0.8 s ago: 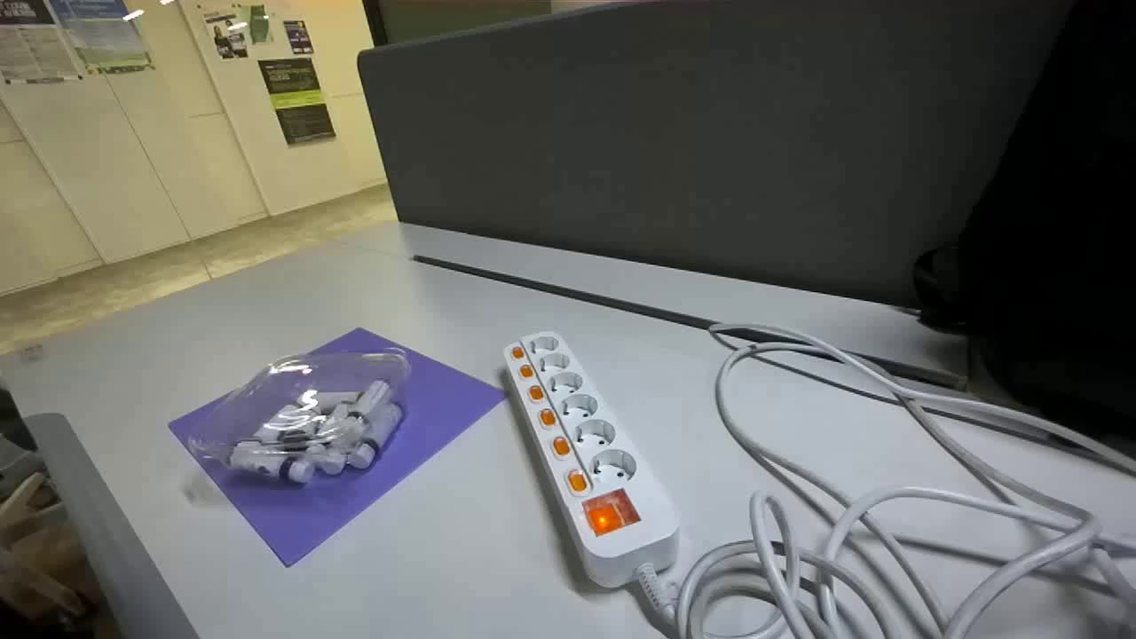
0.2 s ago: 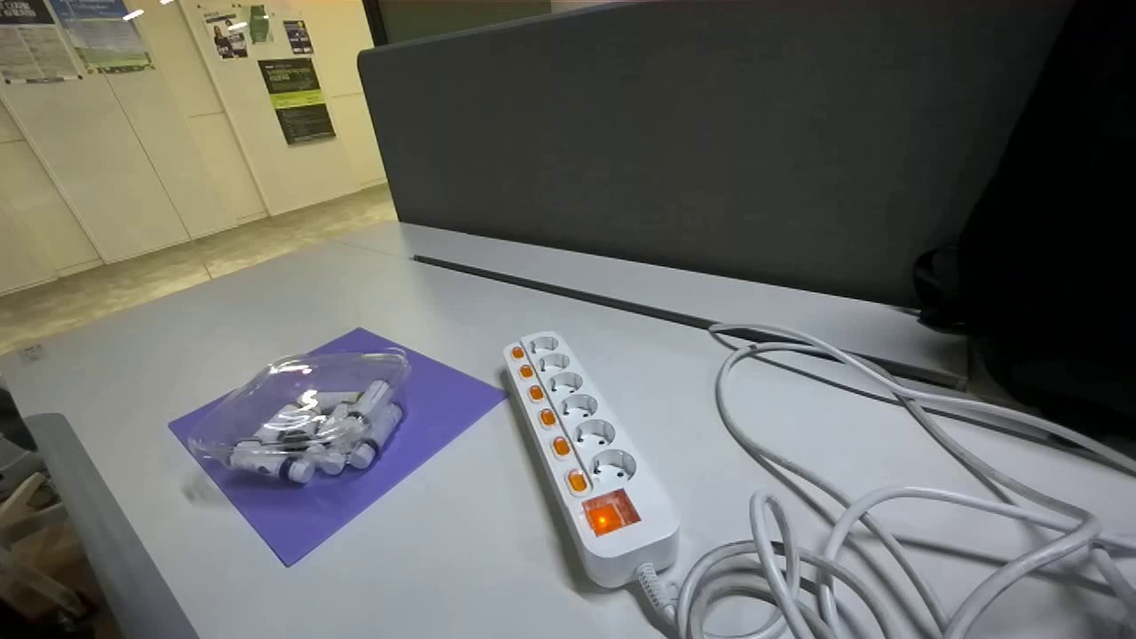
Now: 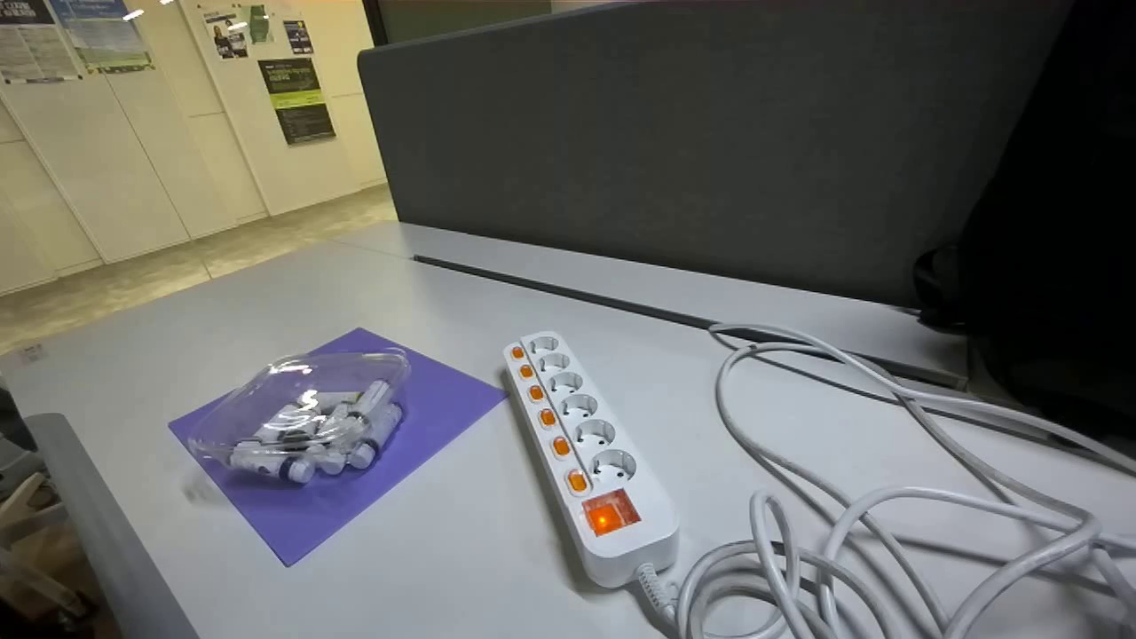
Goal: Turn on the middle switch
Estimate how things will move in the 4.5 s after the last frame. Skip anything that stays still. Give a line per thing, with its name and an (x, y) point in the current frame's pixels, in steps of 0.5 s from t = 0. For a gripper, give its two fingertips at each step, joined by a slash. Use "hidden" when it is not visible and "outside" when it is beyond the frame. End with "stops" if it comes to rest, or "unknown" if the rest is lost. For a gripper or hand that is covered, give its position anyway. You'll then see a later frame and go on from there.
white power strip with orange switches: (586, 453) (586, 453) (586, 453) (586, 453) (586, 453) (586, 453) (587, 451) (588, 450) (591, 455) (596, 478)
black robot gripper: outside outside (398, 215)/(501, 197) (459, 394)/(498, 410) (481, 430)/(486, 432) (495, 408)/(500, 410) (513, 408)/(518, 410) (531, 408)/(537, 410) (546, 413)/(551, 415) (548, 428)/(554, 432)

